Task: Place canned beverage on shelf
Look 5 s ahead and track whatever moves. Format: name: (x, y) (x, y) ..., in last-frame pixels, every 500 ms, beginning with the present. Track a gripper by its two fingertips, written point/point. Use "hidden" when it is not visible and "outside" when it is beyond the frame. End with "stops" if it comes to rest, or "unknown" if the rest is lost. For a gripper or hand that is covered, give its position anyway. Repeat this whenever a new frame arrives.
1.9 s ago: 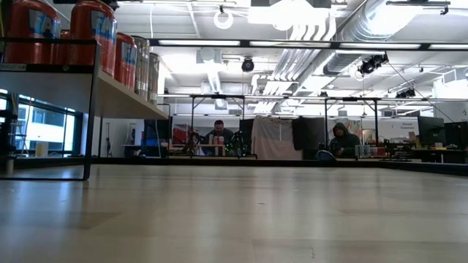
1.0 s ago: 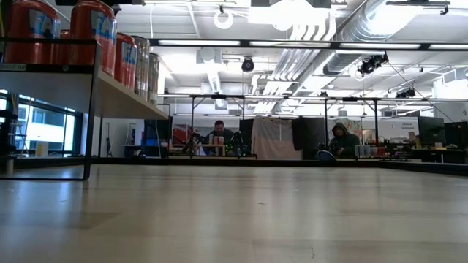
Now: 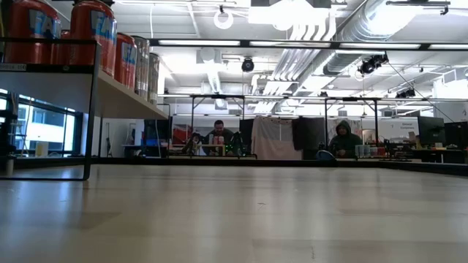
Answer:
robot's left gripper: (103, 28)/(103, 28) (107, 33)/(107, 33) (108, 33)/(108, 33) (115, 31)/(115, 31) (124, 32)/(124, 32) (118, 36)/(118, 36) (118, 36)/(118, 36) (116, 35)/(116, 35) (120, 33)/(120, 33) (112, 16)/(112, 16) outside

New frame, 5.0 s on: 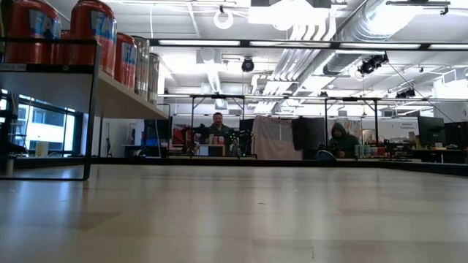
robot's right gripper: outside outside outside outside outside outside outside (320, 17)/(320, 18) (341, 32)/(341, 32) (339, 40)/(339, 40) (338, 47)/(338, 48)

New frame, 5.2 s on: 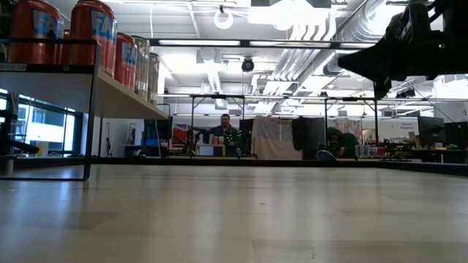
robot's right gripper: (337, 59)/(337, 59) (339, 86)/(339, 87) (340, 94)/(340, 95) stops

